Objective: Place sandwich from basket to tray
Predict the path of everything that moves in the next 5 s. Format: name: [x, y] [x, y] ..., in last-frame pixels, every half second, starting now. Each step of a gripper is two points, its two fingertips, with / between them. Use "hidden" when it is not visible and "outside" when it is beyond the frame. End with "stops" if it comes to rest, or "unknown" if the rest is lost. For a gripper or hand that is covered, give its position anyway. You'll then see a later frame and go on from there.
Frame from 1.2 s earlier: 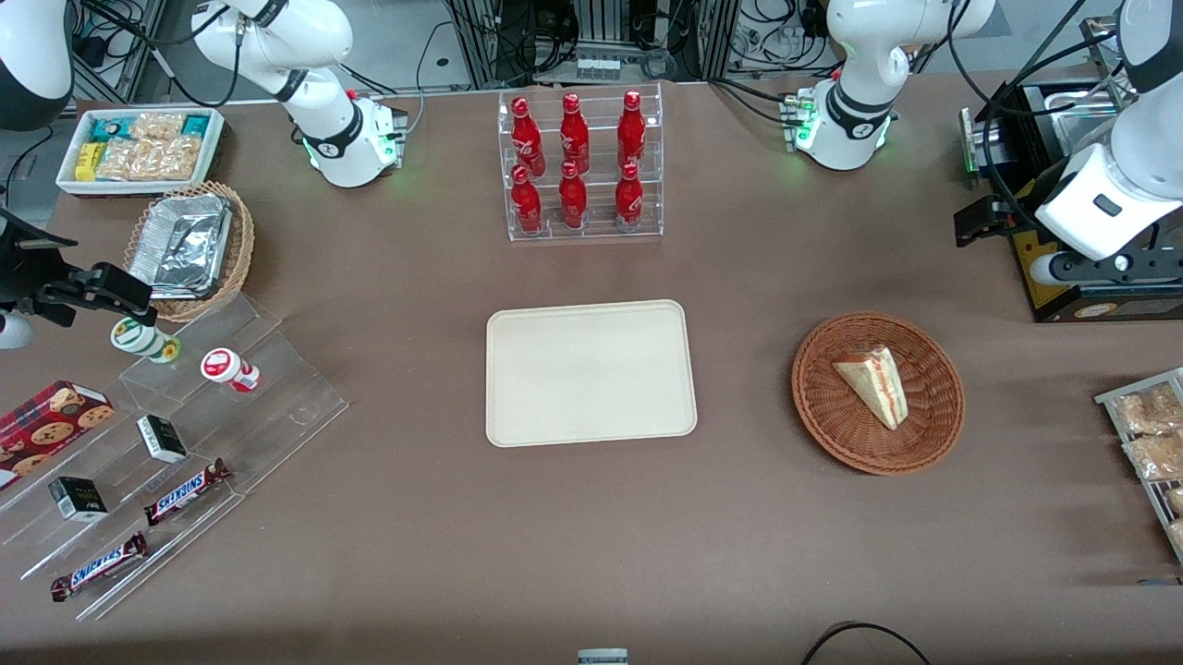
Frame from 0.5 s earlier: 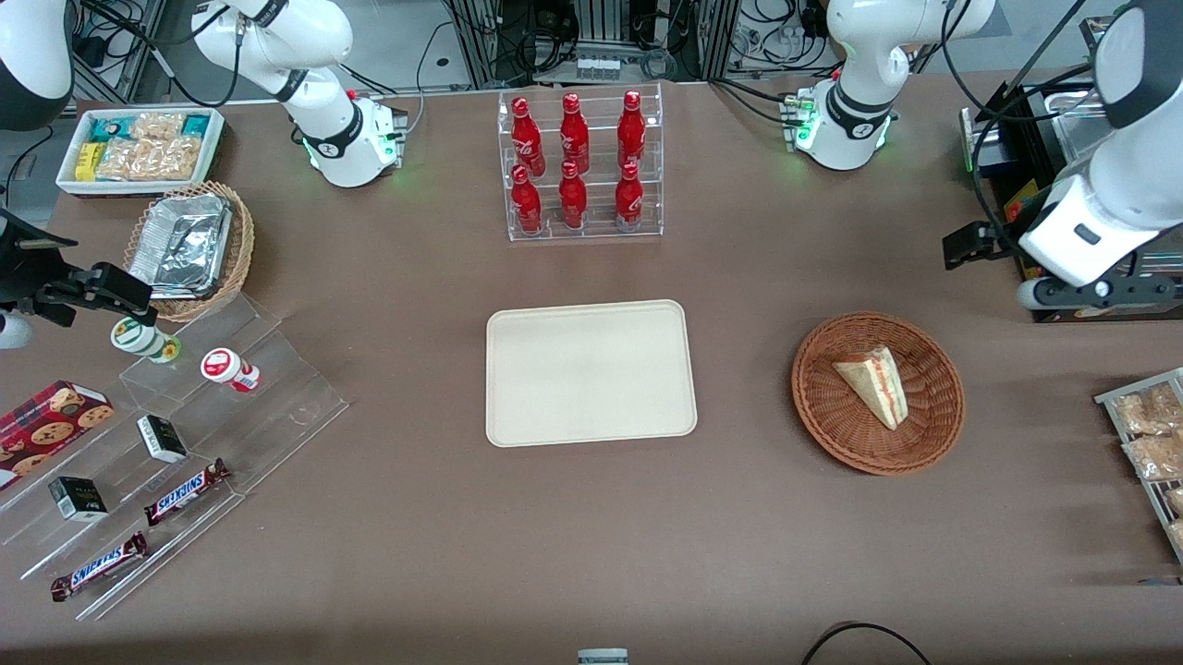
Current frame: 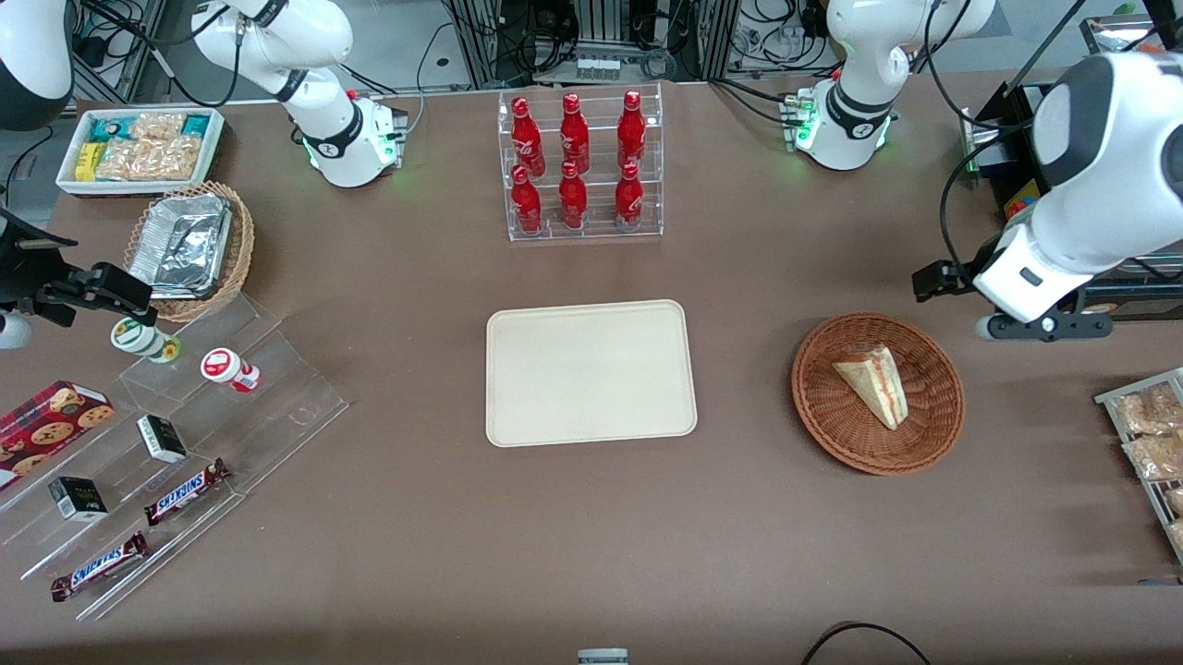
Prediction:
wrapped triangular sandwich: [876, 384] [876, 384] [876, 384] [876, 384] [876, 384] [876, 384] [876, 384] [869, 384] [855, 384] [827, 384] [726, 380]
gripper: [921, 296]/[987, 294] [894, 326]/[953, 325] [882, 339]/[937, 333] [880, 360]/[922, 333] [872, 366]/[908, 333] [861, 375]/[896, 343] [855, 380]/[891, 350] [854, 379]/[887, 352] [864, 371]/[875, 362] [822, 352]/[830, 350] [718, 347]/[727, 346]

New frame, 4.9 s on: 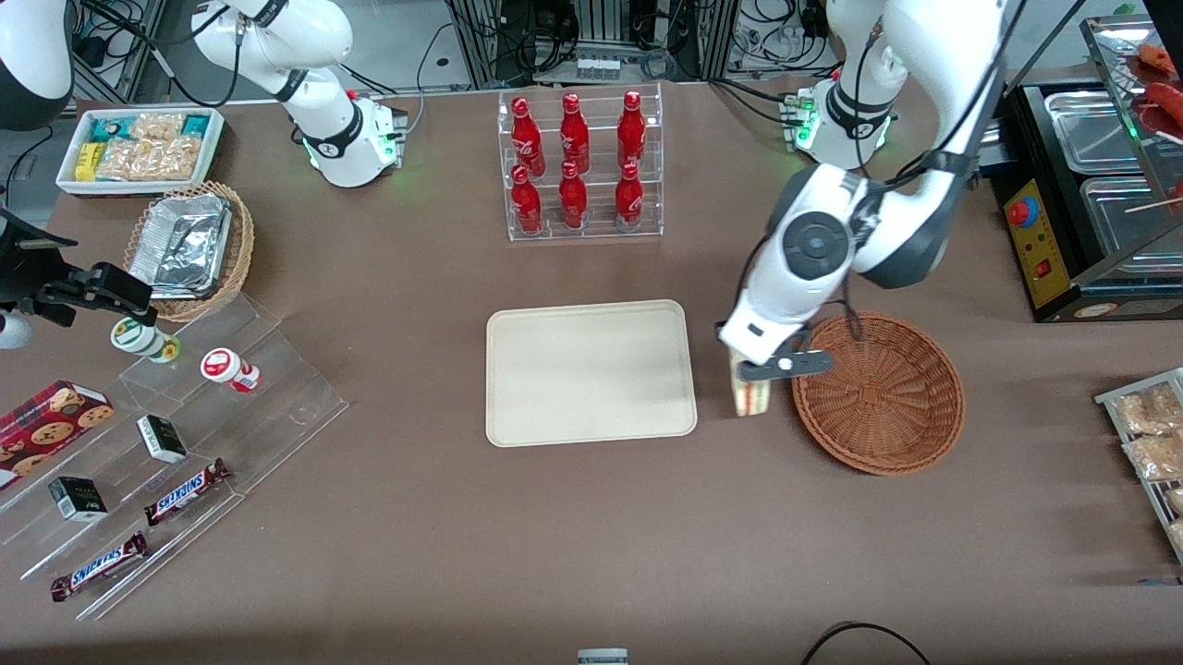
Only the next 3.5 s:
wrapped triangular sandwich: [750, 381] [653, 378] [603, 377] [595, 374] stops
gripper: [743, 345]/[752, 344] [641, 347]/[649, 346] [596, 349]/[603, 348] [589, 347]/[596, 346] [579, 351]/[603, 345] [566, 343]/[618, 332] [637, 339]/[696, 331] [750, 341]/[813, 340]

